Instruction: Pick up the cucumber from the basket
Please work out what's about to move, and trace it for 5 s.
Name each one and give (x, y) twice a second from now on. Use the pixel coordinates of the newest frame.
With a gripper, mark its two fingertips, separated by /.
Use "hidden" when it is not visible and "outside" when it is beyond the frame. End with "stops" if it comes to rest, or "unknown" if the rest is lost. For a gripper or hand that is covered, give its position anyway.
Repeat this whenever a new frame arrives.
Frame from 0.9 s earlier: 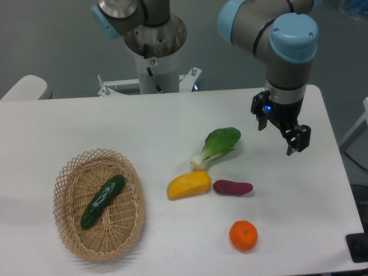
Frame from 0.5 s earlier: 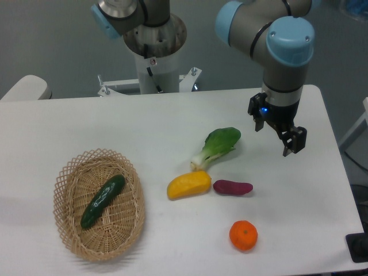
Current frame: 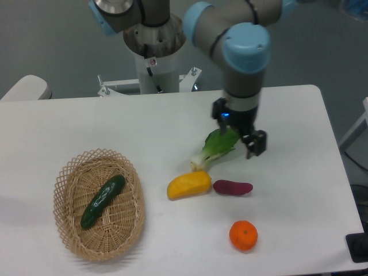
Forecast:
dark green cucumber: (103, 201) (103, 201) (103, 201) (103, 201) (103, 201) (103, 201) (101, 203) (142, 195) (189, 186) (227, 177) (247, 168)
gripper: (251, 155)/(226, 133) (190, 162)/(159, 148) (140, 169)/(108, 161) (121, 190)/(91, 179) (116, 195)/(89, 183) (117, 199)/(90, 186) (106, 197)/(100, 194) (111, 203)/(105, 200) (184, 188)/(178, 185) (251, 163)/(245, 160) (272, 157)/(266, 153)

